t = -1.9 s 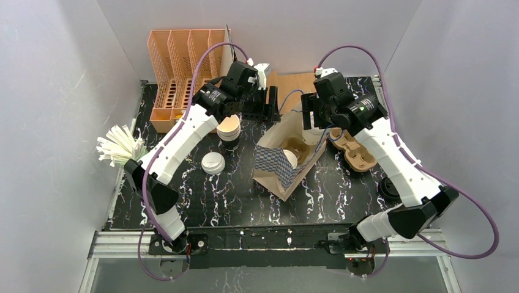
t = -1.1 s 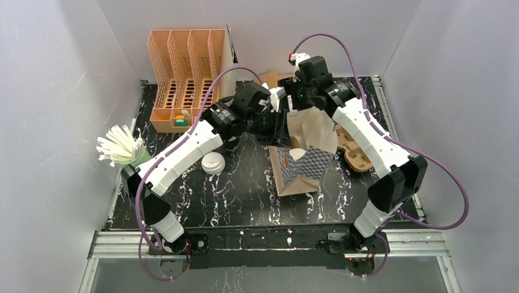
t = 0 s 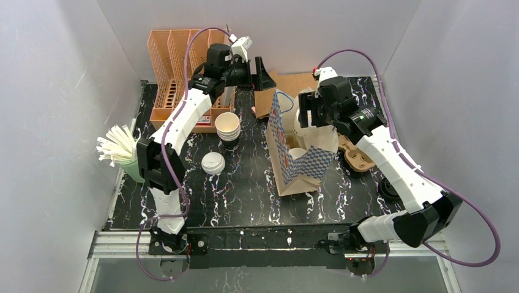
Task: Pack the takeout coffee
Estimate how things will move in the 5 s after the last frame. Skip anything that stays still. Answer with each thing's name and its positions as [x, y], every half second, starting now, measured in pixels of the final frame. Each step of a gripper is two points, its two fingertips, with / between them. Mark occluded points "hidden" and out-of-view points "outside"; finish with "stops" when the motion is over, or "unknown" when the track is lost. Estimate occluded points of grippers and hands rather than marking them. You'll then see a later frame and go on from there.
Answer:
checkered paper bag: [300, 146] [299, 142] [299, 140] [299, 137] [298, 136] [295, 138] [303, 138] [306, 135] stops
white lidded coffee cup: [301, 118] [297, 104] [296, 101] [296, 113] [300, 129] [291, 130] [290, 130] hidden hidden hidden hidden
second white lidded coffee cup: [298, 157] [298, 155] hidden hidden [306, 154] [307, 155] [305, 160] [309, 157] [312, 154] stops
brown pulp cup carrier: [294, 148] [294, 146] [297, 140] [299, 141] hidden hidden [302, 152] [304, 150] [306, 147] [307, 146] hidden
robot's left gripper: [260, 83]/[276, 84] [276, 68]/[288, 71] [285, 86]/[292, 88] [281, 88]/[282, 88] [289, 88]/[290, 89] [286, 94]/[287, 94] [293, 84]/[294, 85] [302, 86]/[303, 86] [304, 83]/[304, 83] [301, 85]/[301, 85] [299, 86]/[300, 86]
robot's right gripper: [300, 117]/[322, 113] [295, 104]/[316, 101] [294, 98]/[315, 95] [291, 101]/[311, 97] [296, 125]/[315, 117] [288, 130]/[306, 118] [280, 137]/[298, 125] [290, 130]/[309, 120] stops

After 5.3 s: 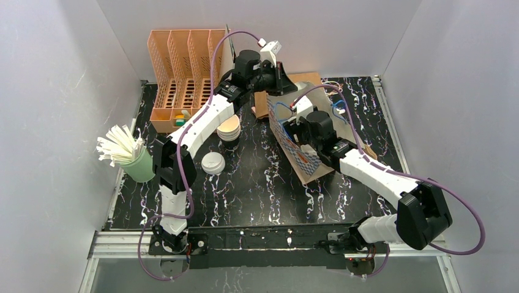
robot's right gripper: [289, 132]/[306, 123] [292, 137]/[309, 129] [292, 140]/[309, 132] [291, 139]/[308, 132] [291, 139]/[308, 132] [290, 128]/[310, 120] [296, 122]/[315, 114] [304, 129]/[312, 127] [307, 138]/[317, 134] [297, 140]/[316, 134] [289, 139]/[309, 132]

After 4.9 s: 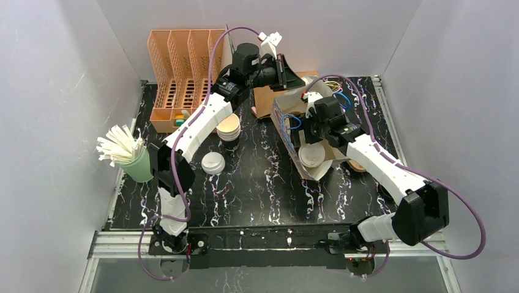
checkered paper bag: [308, 130] [307, 130] [302, 132] [306, 134] [309, 137] [311, 138] [311, 136] [305, 136] [308, 141] [312, 147] [313, 148]
white lidded coffee cup: hidden hidden hidden hidden [295, 129] hidden [301, 117] hidden hidden [307, 109] [305, 94]
second white lidded coffee cup: [311, 155] [312, 154] [303, 156] [309, 155] [317, 155] [324, 151] [325, 149] [321, 151] [320, 156] [321, 159] [321, 159]
robot's left gripper: [305, 84]/[306, 83] [305, 84]/[305, 83] [303, 86]/[303, 86] [301, 87]/[302, 87] [301, 89]/[302, 89] [300, 91]/[301, 91] [301, 91]/[302, 91] [305, 85]/[306, 85] [302, 95]/[303, 94] [296, 99]/[297, 99] [280, 88]/[295, 86]
robot's right gripper: [290, 139]/[310, 132] [288, 138]/[308, 132] [283, 139]/[305, 133] [288, 136]/[305, 131] [298, 125]/[312, 122] [303, 119]/[308, 119] [303, 122]/[308, 123] [295, 130]/[300, 131] [301, 118]/[307, 119] [314, 105]/[319, 105] [322, 83]/[327, 83]

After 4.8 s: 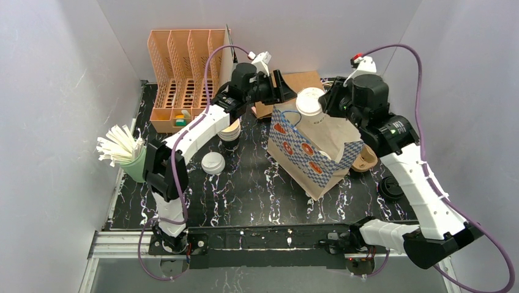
white lidded coffee cup: [311, 104] [290, 88] [238, 149] [235, 182] stops
robot's left gripper: [286, 96]/[296, 95] [255, 74]/[275, 70] [182, 111]/[205, 103] [185, 127]/[208, 120] [188, 130]/[211, 123] [189, 131]/[213, 125] [179, 138]/[203, 129] [176, 139]/[201, 129] [173, 140]/[199, 129] stops
robot's right gripper: [321, 98]/[326, 98] [302, 75]/[306, 74] [244, 137]/[247, 135] [239, 174]/[242, 171] [235, 174]/[243, 166] [226, 167]/[244, 152] [223, 174]/[240, 158] [223, 179]/[240, 162] [221, 182]/[237, 165] stops

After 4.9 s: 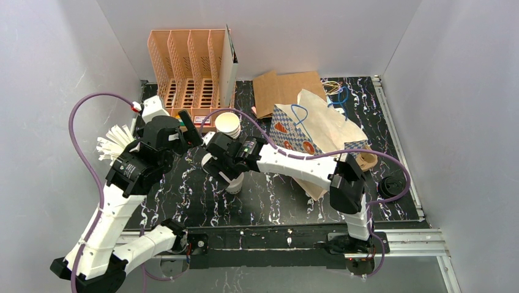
white lidded coffee cup: [233, 180] hidden [279, 87] hidden hidden hidden [322, 121] [323, 122] [325, 124] [324, 124] [319, 128]
robot's left gripper: [172, 140]/[198, 130] [180, 126]/[205, 115] [224, 119]/[247, 113] [261, 99]/[282, 98] [282, 91]/[301, 97] [289, 94]/[305, 100] [296, 100]/[299, 102] [300, 94]/[309, 101] [290, 103]/[306, 114] [297, 106]/[298, 107] [302, 105]/[303, 106]
robot's right gripper: [223, 182]/[236, 166] [232, 166]/[246, 149] [272, 101]/[297, 84] [320, 112]/[348, 103] [310, 130]/[336, 122] [326, 119]/[352, 116] [319, 120]/[342, 117] [317, 124]/[339, 119] [320, 125]/[342, 120] [319, 125]/[341, 120] [315, 133]/[336, 126]

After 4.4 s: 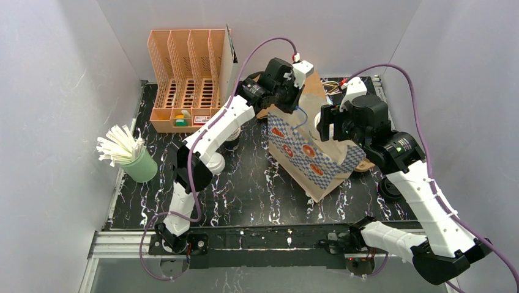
checkered paper bag: [314, 149] [317, 147] [320, 145] [323, 144] [324, 144] [325, 144] [325, 145] stops
white lidded coffee cup: [324, 124] [319, 127] [314, 130] [310, 133] [309, 134] hidden hidden hidden hidden hidden hidden
robot's left gripper: [296, 107]/[298, 108] [301, 107]/[302, 107] [312, 103]/[313, 103] [318, 103]/[319, 103] [323, 101]/[324, 102] [324, 102]/[325, 103] [321, 102]/[322, 103] [320, 104]/[320, 104] stops
robot's right gripper: [319, 125]/[341, 120] [317, 131]/[338, 125] [309, 139]/[329, 131] [307, 133]/[326, 124] [306, 133]/[325, 124] [308, 133]/[327, 124] [307, 135]/[326, 126] [308, 139]/[326, 129] [308, 139]/[327, 130] [307, 139]/[326, 130] [311, 142]/[330, 133]

